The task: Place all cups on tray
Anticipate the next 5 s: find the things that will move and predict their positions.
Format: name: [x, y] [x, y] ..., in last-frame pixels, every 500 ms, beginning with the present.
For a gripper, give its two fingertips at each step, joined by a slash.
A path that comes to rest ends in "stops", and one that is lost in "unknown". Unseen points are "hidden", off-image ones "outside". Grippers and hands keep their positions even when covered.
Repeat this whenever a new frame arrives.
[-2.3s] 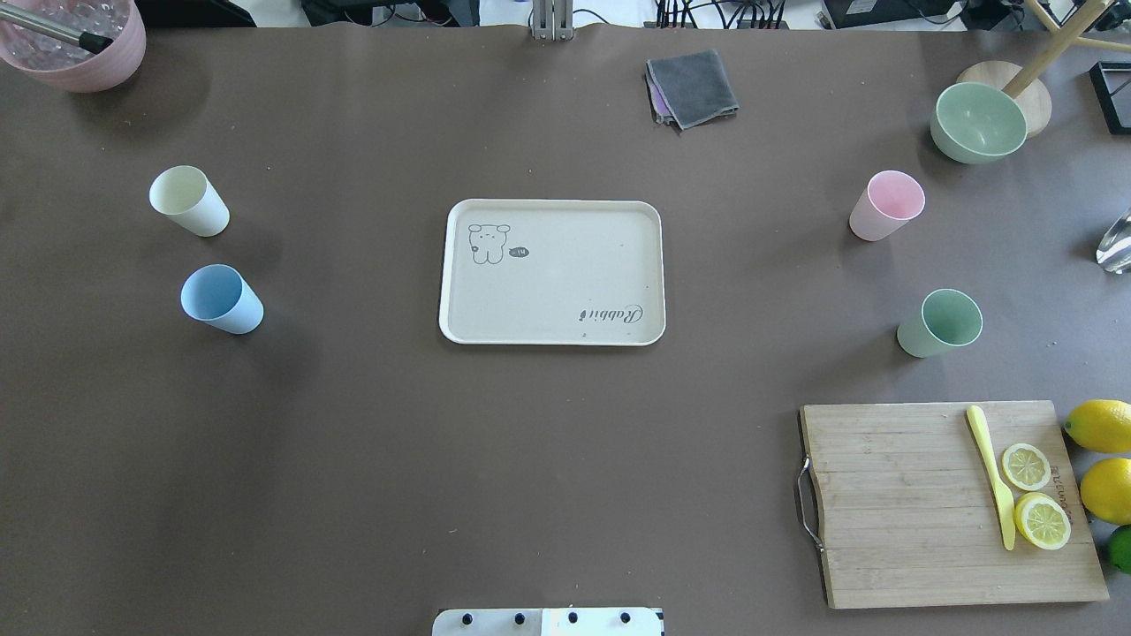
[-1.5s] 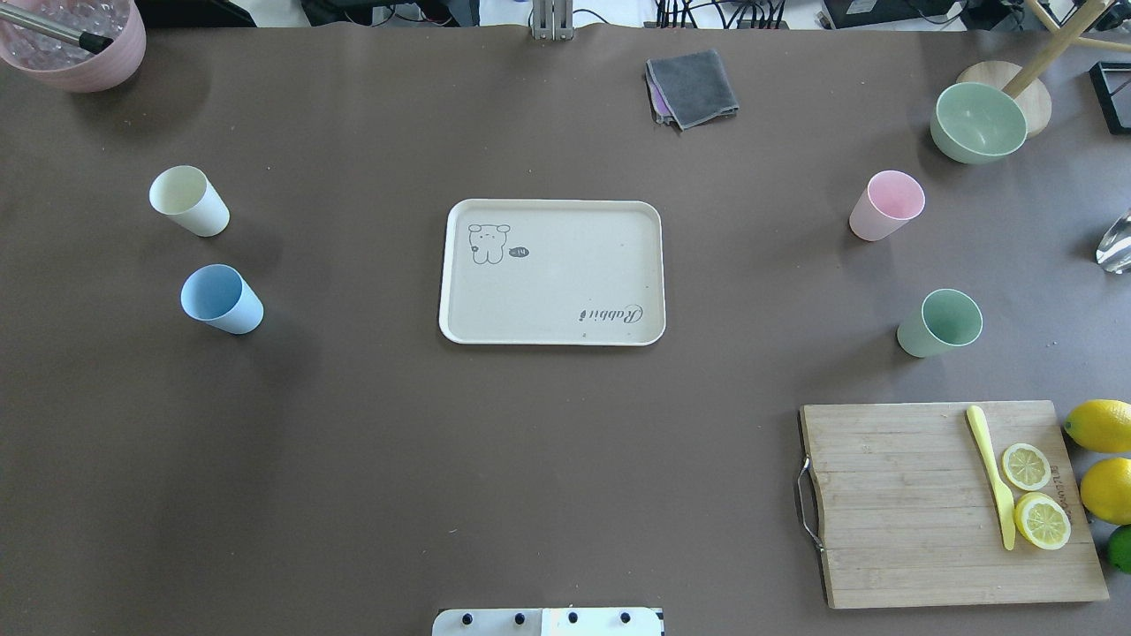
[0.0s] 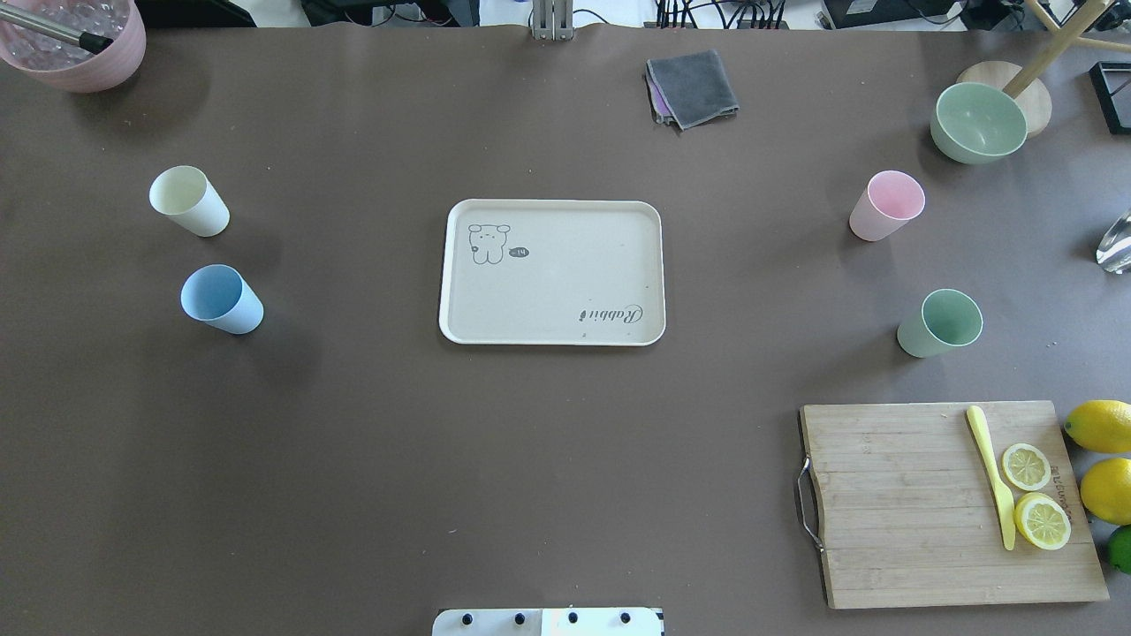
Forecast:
cream cup: [189, 200] [189, 200] [189, 200] [189, 200] [189, 200] [191, 202] [216, 184] [318, 179] [441, 193] [482, 204] [485, 214]
robot's left gripper: outside outside outside/[45, 145] [89, 178]/[145, 188] [124, 188]/[180, 198] [168, 213]/[193, 219] [204, 196]/[206, 196] [301, 187]/[303, 187] [451, 212]/[453, 212] [471, 227]/[475, 227] [443, 210]/[496, 209]
robot's right gripper: outside [1126, 158]/outside [1012, 164]/[1083, 164] [1002, 170]/[1072, 170] [1004, 170]/[1074, 170] [1006, 171]/[1077, 171] [1007, 172]/[1078, 172] [1009, 175]/[1080, 175] stops

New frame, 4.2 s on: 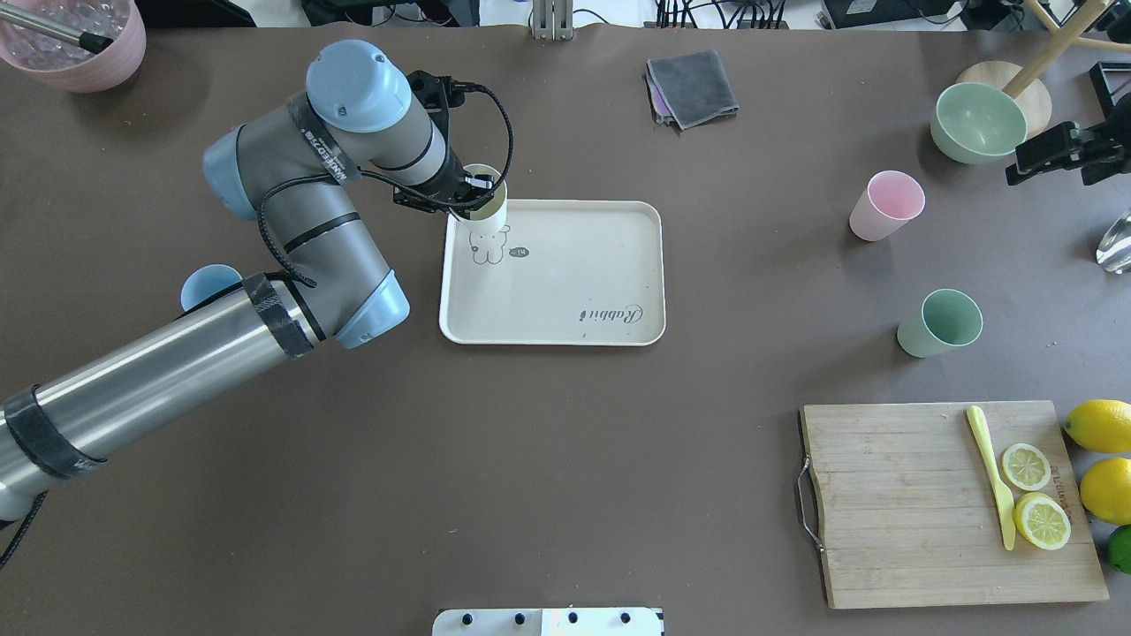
cream cup: [481, 198] [483, 208] [486, 218] stops
green cup: [940, 322] [940, 322] [940, 322] [940, 322] [940, 322] [940, 322] [940, 322] [940, 322] [869, 300] [674, 283] [632, 290]
robot's left gripper: [462, 214]/[464, 214] [469, 236]/[487, 236] [418, 175]/[480, 172] [254, 92]/[322, 94] [119, 72]/[188, 86] [110, 75]/[179, 89] [112, 76]/[181, 91] [114, 79]/[183, 94] [113, 81]/[182, 96] [109, 93]/[175, 108] [108, 96]/[174, 111]
robot's right gripper: [1012, 178]/[1082, 178] [1013, 180]/[1084, 180] [1015, 182]/[1086, 183] [1035, 244]/[1108, 246] [990, 300]/[1059, 298] [949, 310]/[1012, 304] [937, 325]/[992, 317] [939, 316]/[945, 315] [836, 287]/[839, 287] [690, 291]/[693, 292] [645, 294]/[648, 295]

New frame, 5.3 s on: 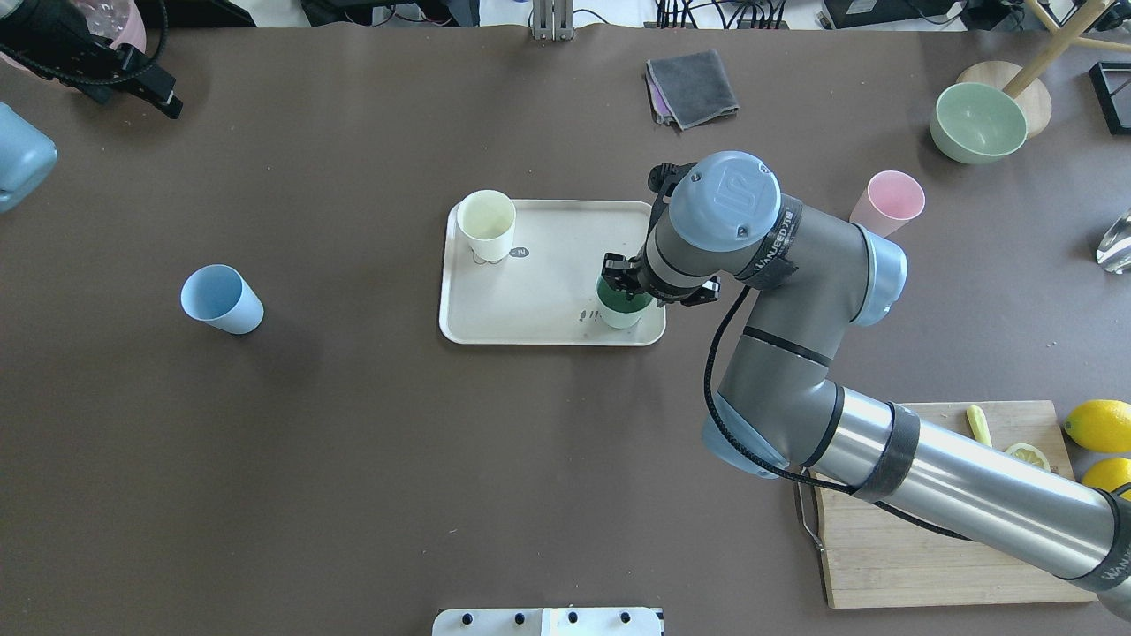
blue cup: [221, 299] [221, 299] [221, 299] [221, 299] [221, 299] [228, 299] [250, 299] [340, 282] [430, 265] [484, 272] [495, 278]
robot's left gripper: [108, 96]/[174, 111] [93, 115]/[160, 130] [108, 222]/[172, 231] [131, 273]/[193, 282] [147, 285]/[206, 295] [191, 308]/[231, 315] [237, 301]/[239, 301] [305, 263]/[307, 263] [424, 274]/[426, 274] [470, 282]/[472, 282] [436, 248]/[479, 247]
robot's right gripper: [630, 288]/[661, 295] [651, 222]/[719, 238] [768, 152]/[840, 161] [853, 137]/[926, 140] [877, 140]/[950, 143] [884, 146]/[957, 148] [892, 151]/[965, 153] [905, 164]/[979, 165] [937, 184]/[1009, 179] [957, 182]/[1029, 176] [954, 183]/[1024, 177]

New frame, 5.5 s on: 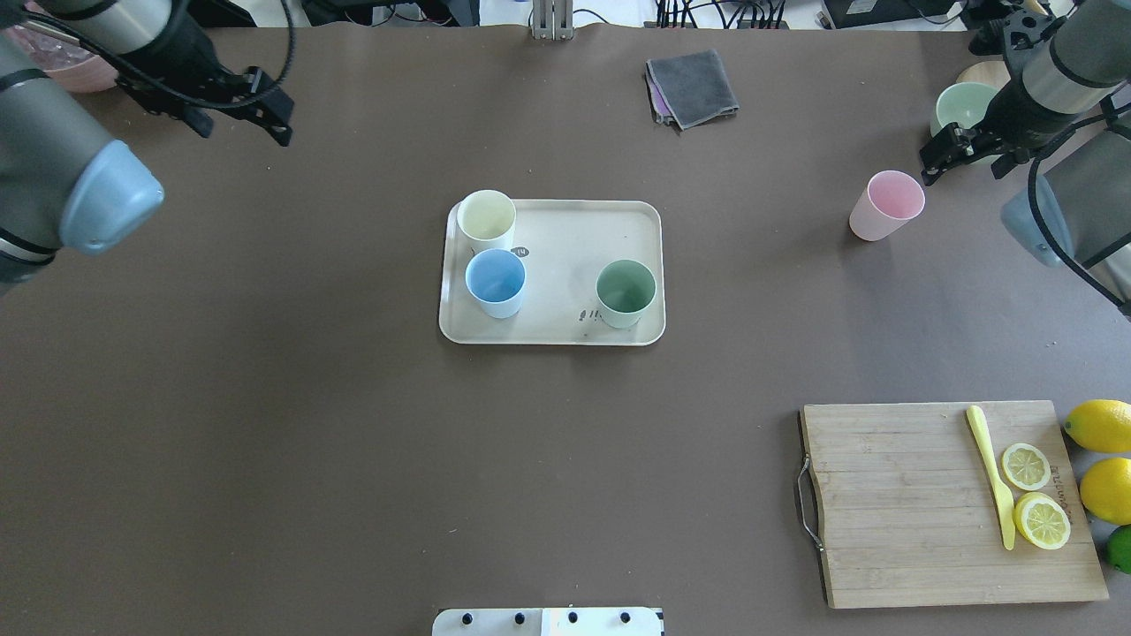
pink cup: [887, 205] [887, 205] [879, 204] [844, 193] [733, 187] [642, 208] [617, 220] stops
robot's left gripper: [211, 131]/[284, 140] [118, 114]/[190, 132] [116, 115]/[188, 132] [117, 116]/[189, 134] [118, 119]/[189, 136] [118, 119]/[189, 136] [120, 121]/[191, 139] [108, 135]/[177, 152] [1, 112]/[77, 125] outside outside
robot's right gripper: [926, 182]/[991, 175] [891, 201]/[951, 194] [884, 217]/[912, 214] [867, 196]/[869, 196] [744, 196]/[747, 196] [654, 216]/[656, 217] [626, 206]/[666, 213] [661, 166]/[725, 173] [889, 157]/[956, 152] outside outside

